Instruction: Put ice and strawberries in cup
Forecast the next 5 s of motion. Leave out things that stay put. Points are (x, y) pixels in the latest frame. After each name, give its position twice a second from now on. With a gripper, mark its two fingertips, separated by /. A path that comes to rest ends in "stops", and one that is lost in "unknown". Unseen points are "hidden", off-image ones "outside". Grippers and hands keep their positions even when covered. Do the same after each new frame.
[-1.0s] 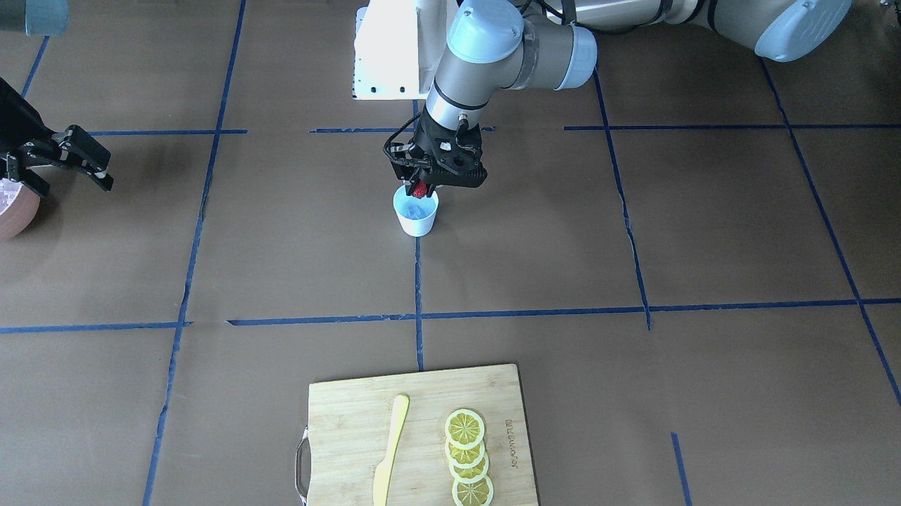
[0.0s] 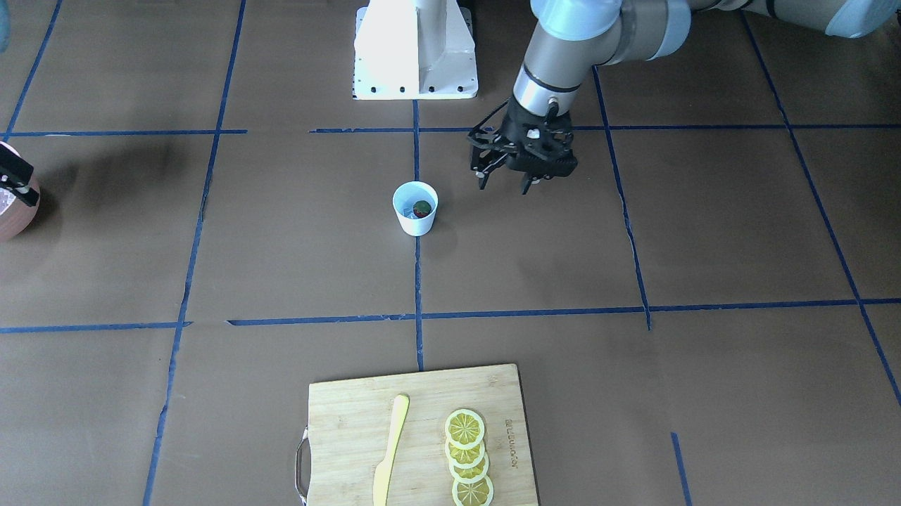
right gripper: (481, 187)/(525, 193) (656, 164)/(708, 173) outside outside outside outside outside outside outside outside outside

